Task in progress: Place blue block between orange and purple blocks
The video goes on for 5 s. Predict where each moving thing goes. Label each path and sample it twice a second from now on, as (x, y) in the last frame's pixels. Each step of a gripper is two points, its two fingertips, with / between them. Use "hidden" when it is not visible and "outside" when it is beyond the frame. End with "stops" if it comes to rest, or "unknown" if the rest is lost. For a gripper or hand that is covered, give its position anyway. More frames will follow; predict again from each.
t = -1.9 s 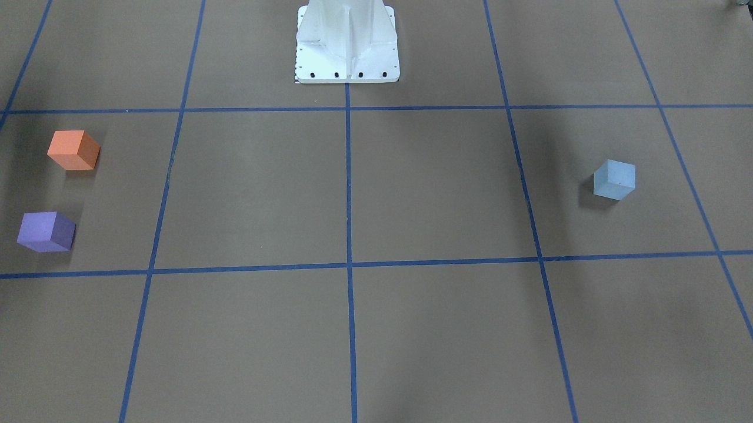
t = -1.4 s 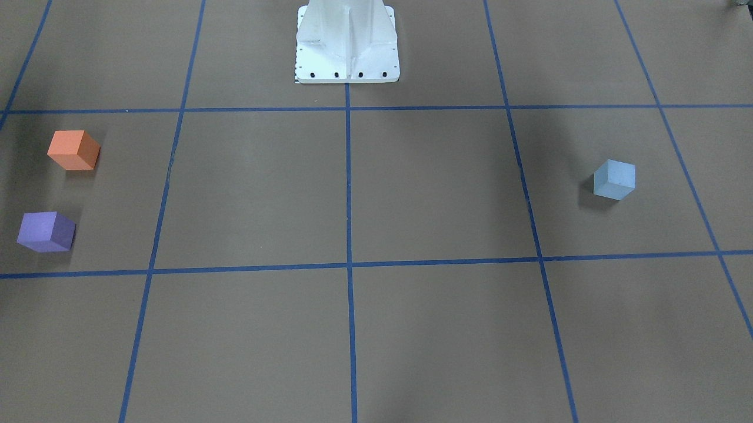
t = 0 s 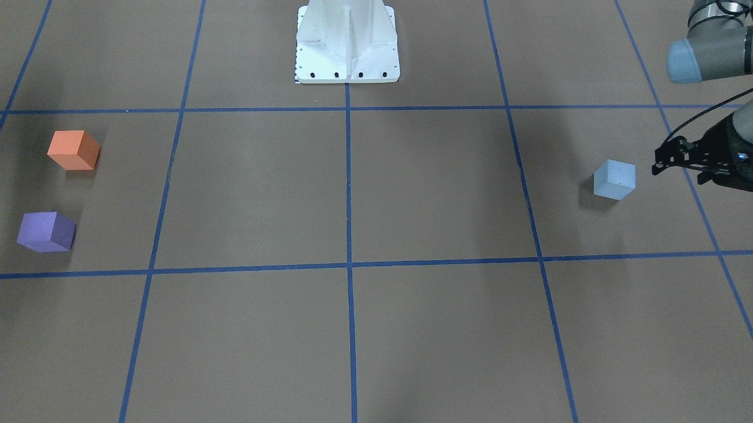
light blue block: (614, 180) (614, 180) (614, 180) (614, 180) (505, 181) (393, 183) (316, 183) (289, 183) stops
robot's left gripper: (695, 181)/(653, 172) (640, 182)/(601, 173) (633, 180)/(594, 173) (628, 181)/(594, 175) (579, 185)/(555, 179) (416, 176)/(391, 172) (313, 182)/(287, 181) (303, 180)/(277, 180) (310, 180)/(267, 178) (416, 186)/(373, 184) (466, 182)/(424, 179)
robot's right gripper: outside outside outside outside outside outside outside outside (40, 177)/outside (207, 177)/(166, 184) (288, 163)/(248, 168)

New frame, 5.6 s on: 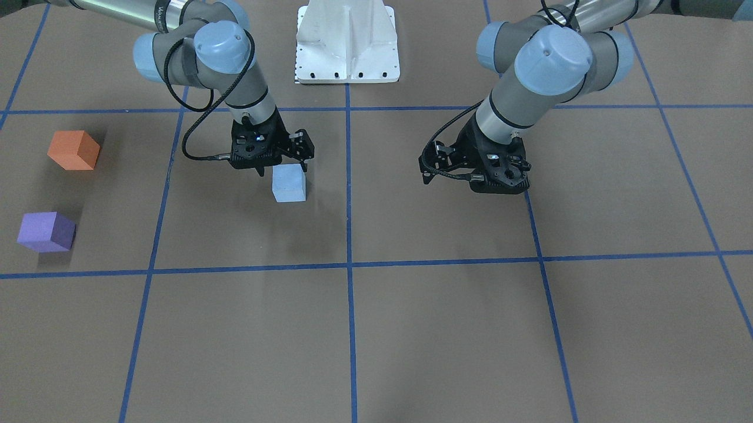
light blue block: (289, 183) (279, 184) (269, 184) (198, 185) (119, 183) (45, 181) (51, 187) (57, 193) stops
robot's right gripper: (301, 169)/(262, 172) (306, 182)/(268, 186) (290, 185)/(263, 187) (177, 177)/(147, 180) (74, 175)/(43, 176) (60, 182)/(29, 181) (64, 191)/(34, 190) (72, 195)/(42, 194) stops

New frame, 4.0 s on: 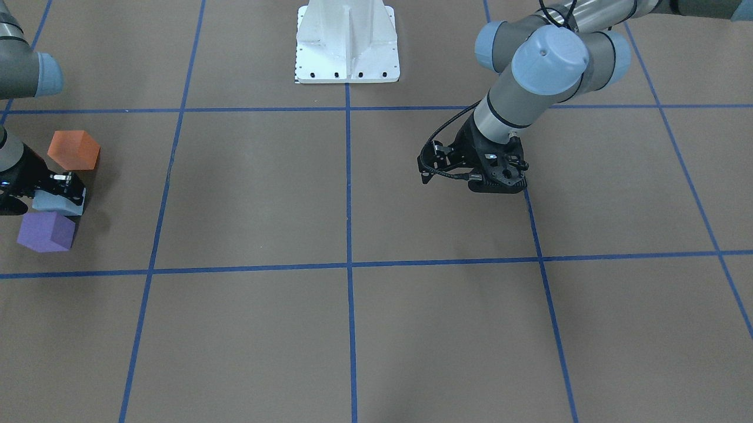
robot's left gripper: (467, 182)/(426, 179) (467, 181)/(425, 179) (466, 181)/(425, 179) (466, 181)/(424, 178) (474, 181)/(432, 179) (575, 172)/(530, 168) outside/(707, 163) outside outside outside outside
robot's right gripper: (73, 198)/(44, 198) (75, 198)/(46, 198) (75, 196)/(46, 196) (81, 194)/(44, 193) (78, 179)/(34, 180) (8, 162)/outside outside outside outside outside outside

